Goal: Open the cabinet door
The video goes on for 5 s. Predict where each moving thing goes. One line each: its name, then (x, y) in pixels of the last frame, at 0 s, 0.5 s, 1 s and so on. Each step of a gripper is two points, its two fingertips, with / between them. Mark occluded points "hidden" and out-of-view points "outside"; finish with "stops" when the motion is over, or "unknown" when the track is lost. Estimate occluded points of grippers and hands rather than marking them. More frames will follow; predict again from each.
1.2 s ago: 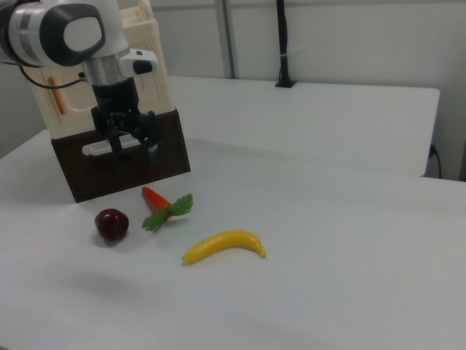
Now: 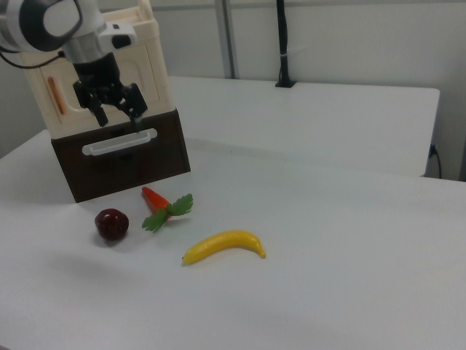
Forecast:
gripper: (142, 131)/(110, 126) (111, 105)/(77, 104) (87, 95)/(50, 99) (81, 89)/(46, 96) (73, 89)/(45, 94) (68, 90)/(53, 93) (64, 91)/(54, 93) (62, 93)/(57, 94) (62, 95)/(57, 96) (65, 101)/(59, 102) (78, 103)/(47, 106)

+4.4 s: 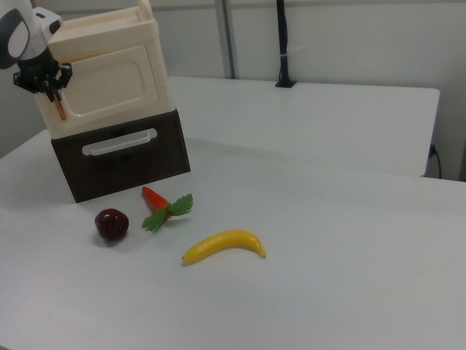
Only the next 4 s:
cream cabinet door with orange handle: (103, 86) (103, 87) (104, 88) (104, 89) (109, 92) (115, 94) (143, 94) (159, 91) (173, 88)
gripper: (63, 98)/(58, 99) (77, 108)/(51, 111) (69, 77)/(29, 82) (50, 63)/(11, 68) (55, 72)/(16, 76) (83, 82)/(46, 85) (126, 82)/(89, 84) (150, 93)/(113, 94) (157, 131)/(124, 127)

